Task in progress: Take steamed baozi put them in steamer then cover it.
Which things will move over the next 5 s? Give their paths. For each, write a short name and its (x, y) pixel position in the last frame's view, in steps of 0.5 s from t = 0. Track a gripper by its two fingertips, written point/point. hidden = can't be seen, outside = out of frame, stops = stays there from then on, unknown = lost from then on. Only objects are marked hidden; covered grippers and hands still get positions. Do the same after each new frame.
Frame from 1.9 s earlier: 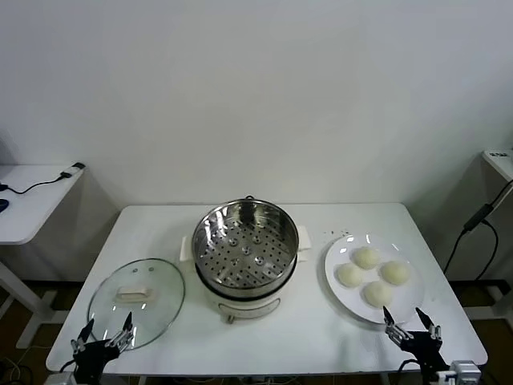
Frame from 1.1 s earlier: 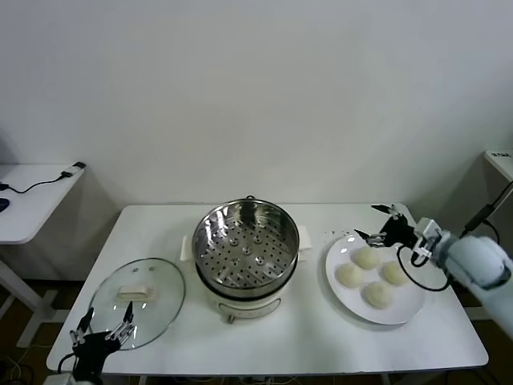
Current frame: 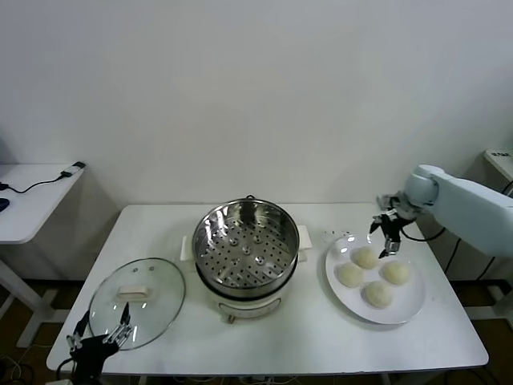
white baozi: (366, 257) (366, 257) (362, 253) (352, 234) (302, 192) (258, 216) (246, 225) stops
robot's left gripper: (88, 313)/(127, 304) (89, 313)/(128, 305) (91, 313)/(130, 304) (91, 312)/(131, 303) (88, 306)/(128, 297) (85, 305)/(126, 296) (83, 307)/(124, 297) (82, 308)/(124, 297) (83, 304)/(124, 294) (82, 304)/(123, 293) (81, 309)/(122, 297)
robot's right gripper: (371, 238)/(378, 262) (368, 244)/(372, 268) (367, 244)/(369, 264) (350, 205)/(358, 226) (277, 191)/(301, 209) (242, 213)/(268, 219) (236, 221)/(260, 226) (234, 212)/(262, 220) (311, 185)/(334, 207) (358, 236)/(369, 265) (358, 255)/(363, 282)

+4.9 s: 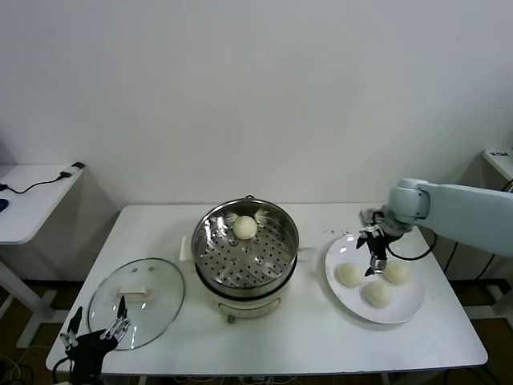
white baozi: (350, 274) (350, 274) (348, 272) (333, 237) (278, 219) (227, 233) (219, 247) stops
robot's right gripper: (359, 253)/(366, 280) (352, 259)/(356, 286) (351, 264)/(354, 282) (340, 214)/(343, 233) (260, 204)/(261, 226) (229, 228)/(229, 250) (222, 239)/(221, 262) (256, 212)/(259, 242) (358, 235)/(366, 265) (383, 267)/(391, 297) (381, 278)/(388, 307)

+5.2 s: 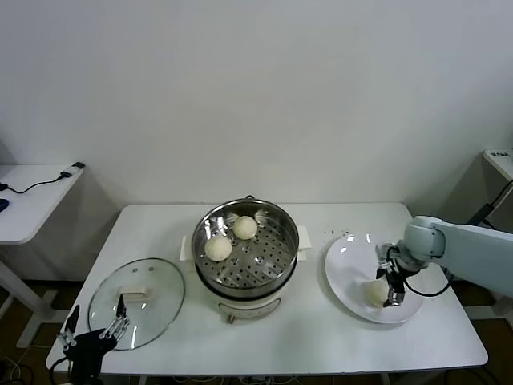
white baozi: (378, 294) (375, 290) (345, 214) (294, 240) (250, 265) (244, 274) stops
robot's right gripper: (380, 280)/(386, 308) (376, 276)/(382, 298) (329, 200)/(343, 221) (256, 235)/(283, 242) (237, 263)/(262, 263) (227, 271)/(259, 271) (262, 221)/(295, 229) (367, 208)/(387, 233) (399, 245)/(410, 272) (401, 258)/(408, 285) (397, 260)/(403, 283)

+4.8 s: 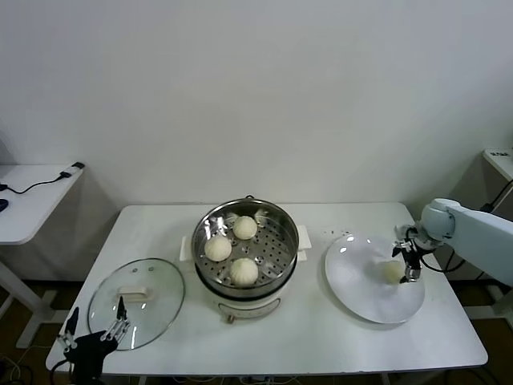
white baozi: (395, 272) (394, 270) (362, 227) (302, 225) (267, 232) (269, 245) stops
robot's left gripper: (77, 308)/(120, 297) (78, 307)/(122, 296) (78, 304)/(122, 293) (73, 302)/(118, 291) (69, 301)/(114, 291) (68, 302)/(113, 291) (67, 301)/(112, 290) (75, 290)/(118, 281) (85, 276)/(127, 270) (85, 276)/(127, 272) (65, 279)/(109, 283)
robot's right gripper: (397, 258)/(403, 284) (396, 261)/(401, 281) (360, 214)/(364, 234) (283, 195)/(286, 218) (273, 226)/(276, 248) (273, 234)/(276, 256) (269, 213)/(271, 242) (294, 123)/(279, 149) (382, 139)/(356, 153) (405, 216)/(377, 222) (403, 293)/(374, 294)

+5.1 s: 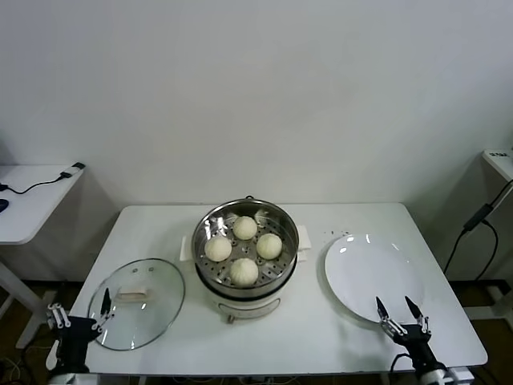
glass lid with white handle: (136, 303) (136, 303) (136, 303) (136, 303) (136, 303) (121, 282) (106, 261) (154, 243) (216, 235) (242, 236) (243, 239)
robot's left gripper: (64, 281)/(107, 287) (93, 296)/(116, 311) (113, 293)/(128, 310) (120, 277)/(131, 293) (121, 274)/(127, 286) (122, 277)/(122, 278) (91, 247)/(92, 249) (124, 210)/(126, 212) (200, 206)/(201, 208) (237, 205)/(238, 207) (239, 211)/(239, 213)
robot's right gripper: (404, 300)/(374, 300) (404, 311)/(373, 309) (408, 312)/(377, 309) (412, 315)/(380, 311) (410, 316)/(379, 312) (410, 310)/(378, 306) (410, 308)/(378, 305) (412, 306)/(379, 304) (411, 308)/(379, 306) (415, 310)/(382, 308) (417, 311)/(384, 309)

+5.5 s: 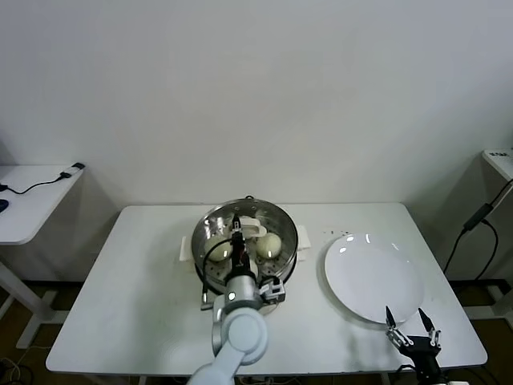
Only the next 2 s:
robot's left gripper: (234, 215)/(235, 217) (235, 213)/(237, 224) (231, 212)/(244, 235) (156, 217)/(193, 230) (119, 261)/(156, 262)
robot's right gripper: (417, 312)/(384, 310) (415, 310)/(382, 308) (412, 307)/(380, 306) (409, 299)/(376, 299) (407, 303)/(374, 302)

